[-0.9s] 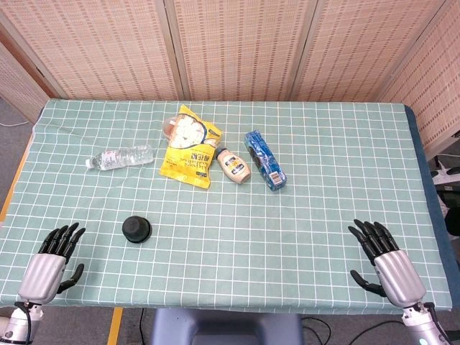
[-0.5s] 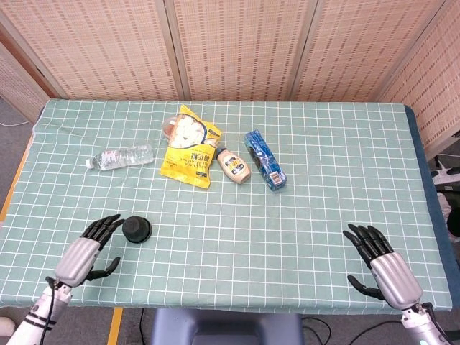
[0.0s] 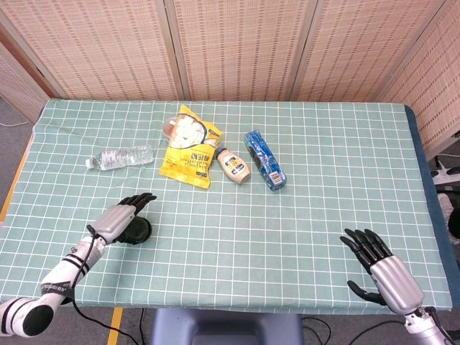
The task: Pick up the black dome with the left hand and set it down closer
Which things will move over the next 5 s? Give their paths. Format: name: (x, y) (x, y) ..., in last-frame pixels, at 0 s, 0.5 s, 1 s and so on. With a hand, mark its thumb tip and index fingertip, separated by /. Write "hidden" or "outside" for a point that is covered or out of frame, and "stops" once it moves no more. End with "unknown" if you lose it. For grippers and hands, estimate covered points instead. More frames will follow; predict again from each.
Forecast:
black dome cup: (136, 229) (136, 229) (136, 229) (136, 229) (135, 229) (134, 230) (140, 223) (145, 192) (147, 194) (136, 213) (101, 197)
black round tray with dice: (139, 231) (139, 231) (139, 231) (139, 231) (138, 232) (137, 232) (141, 224) (139, 190) (141, 191) (136, 214) (104, 198)
left robot hand: (135, 241)/(156, 197) (137, 243)/(156, 205) (135, 244)/(152, 210) (132, 245)/(147, 212) (130, 246)/(145, 216) (130, 246)/(143, 217) (136, 238)/(148, 209) (142, 204)/(146, 175) (144, 206)/(150, 177) (134, 226)/(144, 199) (107, 209)/(113, 186)

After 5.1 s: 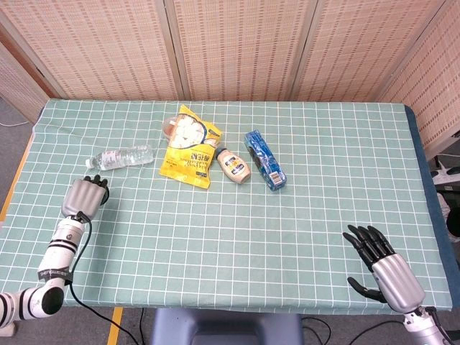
black dome cup: (93, 193) (120, 209) (133, 224) (122, 224) (122, 223) (122, 220) (122, 219) (123, 219) (126, 216) (104, 208) (91, 205)
black round tray with dice: (96, 193) (122, 210) (137, 226) (124, 225) (125, 224) (125, 222) (124, 221) (125, 221) stops
left robot hand: (101, 203)/(106, 182) (119, 224)/(127, 195) (131, 237)/(142, 210) (118, 238)/(130, 210) (118, 239)/(130, 209) (117, 239)/(132, 203) (117, 236)/(133, 198) (116, 234)/(130, 201) (117, 231)/(130, 200) (97, 223)/(106, 192) (84, 220)/(90, 188)

